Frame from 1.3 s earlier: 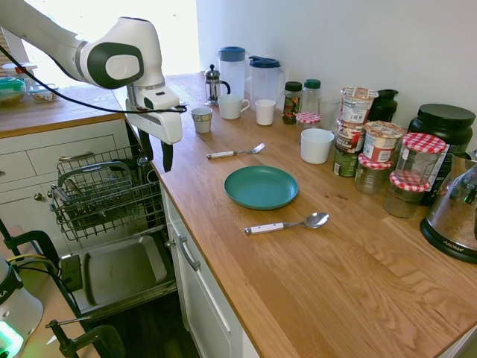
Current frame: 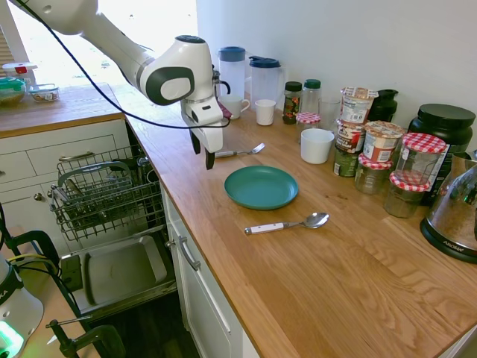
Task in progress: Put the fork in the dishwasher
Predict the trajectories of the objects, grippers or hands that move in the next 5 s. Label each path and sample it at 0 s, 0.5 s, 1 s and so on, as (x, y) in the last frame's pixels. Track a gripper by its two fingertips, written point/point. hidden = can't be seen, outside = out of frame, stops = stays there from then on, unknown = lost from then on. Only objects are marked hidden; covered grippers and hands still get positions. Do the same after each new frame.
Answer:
white-handled metal fork: (236, 153) (236, 153) (236, 153) (236, 153) (236, 153) (236, 153) (230, 152) (182, 136) (144, 127) (110, 133) (57, 141)
gripper: (209, 167)/(199, 153) (221, 158)/(213, 145) (224, 157)/(218, 145) (227, 159)/(222, 148) (224, 158)/(220, 149) (220, 157)/(217, 152) (219, 156)/(218, 154) (200, 128)/(199, 127) (132, 125)/(131, 124) (92, 129)/(90, 127) (40, 138)/(39, 136)

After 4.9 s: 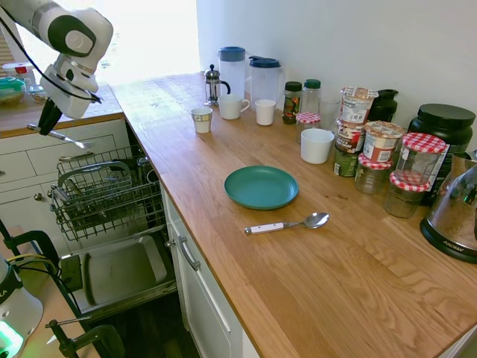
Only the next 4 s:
white-handled metal fork: (60, 136) (50, 152) (58, 165) (63, 170) (66, 177) (73, 182) (79, 185) (82, 191) (83, 195)
gripper: (45, 131)/(44, 130) (35, 143)/(34, 141) (44, 156)/(43, 154) (52, 160)/(52, 158) (55, 165)/(55, 164) (61, 172)/(61, 170) (75, 173)/(75, 171) (75, 173)/(75, 171) (72, 169)/(71, 162)

